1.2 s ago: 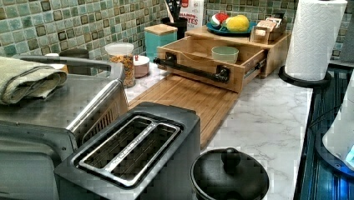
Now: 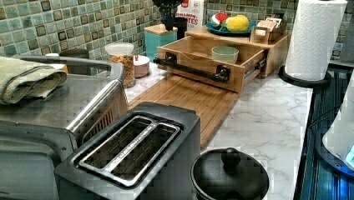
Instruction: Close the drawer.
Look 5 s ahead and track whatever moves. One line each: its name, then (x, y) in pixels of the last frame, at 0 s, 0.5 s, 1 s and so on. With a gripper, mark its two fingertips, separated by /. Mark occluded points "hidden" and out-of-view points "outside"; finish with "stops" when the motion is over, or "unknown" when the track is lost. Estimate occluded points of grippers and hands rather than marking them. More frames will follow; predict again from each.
wooden drawer with black handle: (212, 62) (212, 62) (212, 62) (212, 62) (212, 62) (212, 61) (221, 56) (230, 51) (236, 48) stops
light green bowl: (225, 55) (225, 55) (225, 55) (225, 55) (225, 55) (225, 55) (232, 52) hidden hidden hidden hidden
black robot gripper: (167, 29)/(170, 30) (167, 45)/(170, 46) (168, 61)/(171, 62) (168, 77)/(171, 78) (175, 82)/(178, 83) (184, 84)/(187, 85) (191, 77)/(194, 77) (204, 68)/(207, 68) (211, 62)/(215, 63) stops

